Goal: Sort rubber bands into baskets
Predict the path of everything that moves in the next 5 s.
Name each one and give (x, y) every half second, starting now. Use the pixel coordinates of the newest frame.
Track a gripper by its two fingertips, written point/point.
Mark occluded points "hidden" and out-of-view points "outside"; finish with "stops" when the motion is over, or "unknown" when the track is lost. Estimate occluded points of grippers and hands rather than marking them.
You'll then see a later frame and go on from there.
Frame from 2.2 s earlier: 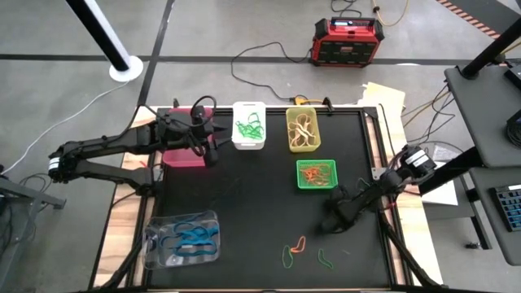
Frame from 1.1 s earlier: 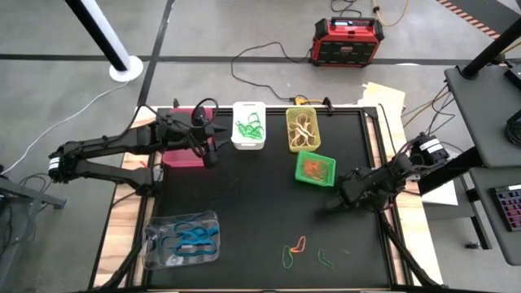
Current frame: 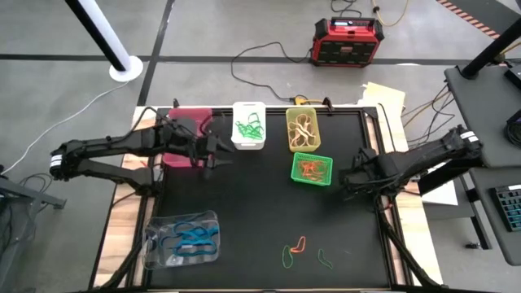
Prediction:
left gripper: (234, 151)/(233, 163) (230, 150)/(229, 160) (225, 148)/(225, 158) stops
right gripper: (339, 172)/(342, 184) (329, 164)/(330, 176) (326, 157)/(327, 168) (329, 158)/(330, 168) (328, 162)/(329, 172) (333, 165)/(335, 175) (343, 170)/(345, 181) (350, 176)/(354, 186) (356, 180)/(361, 189) (358, 183)/(364, 191) (359, 185)/(363, 190)

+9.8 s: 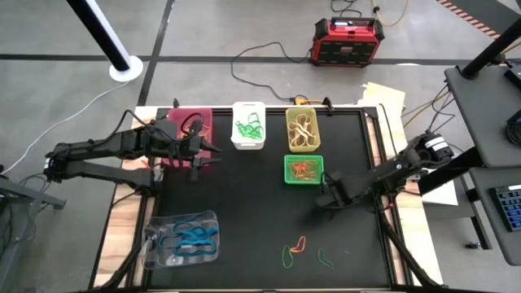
green rubber band: hidden hidden hidden hidden hidden hidden hidden (303, 142) (288, 138) (263, 132) (244, 127)
right gripper: (352, 187)/(354, 190) (349, 186)/(351, 188) (347, 185)/(348, 187) (346, 185)/(348, 187) (348, 186)/(350, 189) (348, 185)/(349, 188) (338, 178)/(339, 181) (310, 152)/(310, 155) (285, 135)/(284, 140) (264, 129)/(263, 135) (252, 133)/(251, 141)

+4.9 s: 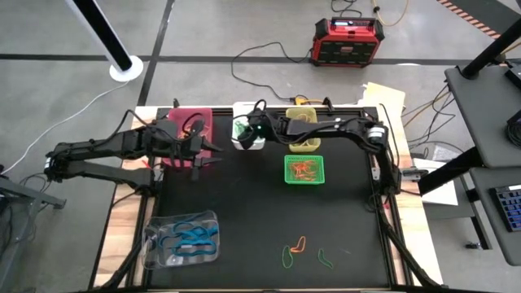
orange rubber band: (299, 245) (299, 245) (299, 245) hidden hidden hidden (298, 168) (299, 168) stops
left gripper: (224, 150)/(224, 160) (234, 150)/(234, 160) (244, 150)/(245, 160) (249, 152)/(249, 161) (250, 153)/(250, 163) (250, 155)/(250, 165) (250, 156)/(250, 166) (253, 179)/(251, 188) (256, 202)/(251, 211) (263, 225)/(256, 234) (282, 245)/(275, 254)
right gripper: (247, 124)/(246, 132) (269, 170)/(271, 180) (290, 217)/(296, 228) (298, 238)/(304, 247) (298, 243)/(300, 247) (298, 210)/(299, 213) (298, 167)/(299, 170) (301, 175)/(303, 181) (305, 183)/(307, 192) (309, 192)/(312, 204) (315, 207)/(320, 221)

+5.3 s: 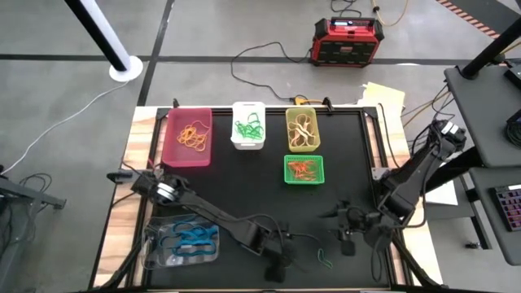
left gripper: (291, 251)/(284, 260) (290, 253)/(286, 259) (287, 255)/(286, 257) (284, 236)/(282, 238) (264, 164)/(263, 167) (252, 121)/(253, 125) (254, 121)/(256, 129) (254, 120)/(256, 131) (263, 145)/(261, 158) (248, 150)/(247, 163) (234, 155)/(232, 168)
right gripper: (318, 216)/(326, 230) (327, 223)/(335, 238) (329, 225)/(337, 240) (327, 221)/(334, 237) (326, 206)/(325, 220) (327, 193)/(320, 207) (329, 185)/(321, 198) (325, 184)/(319, 197) (323, 232)/(332, 243) (323, 242)/(329, 249) (322, 251)/(325, 256)

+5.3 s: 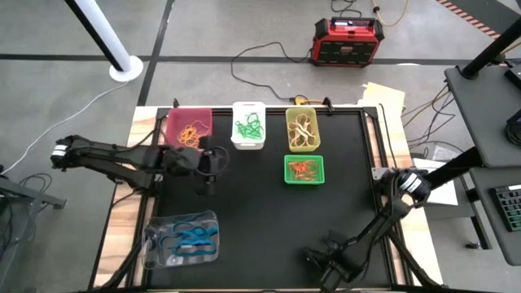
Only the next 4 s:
left gripper: (225, 158)/(223, 171) (224, 157)/(222, 169) (223, 156)/(222, 168) (223, 155)/(222, 166) (222, 162)/(221, 172) (199, 161)/(196, 172) (191, 164)/(189, 176) (201, 173)/(199, 184) (206, 177)/(204, 187)
right gripper: (322, 257)/(323, 260) (291, 202)/(292, 205) (260, 147)/(260, 150) (250, 123)/(249, 131) (251, 135)/(251, 146) (277, 148)/(277, 157) (315, 157)/(315, 164) (341, 165)/(341, 171) (362, 166)/(362, 174)

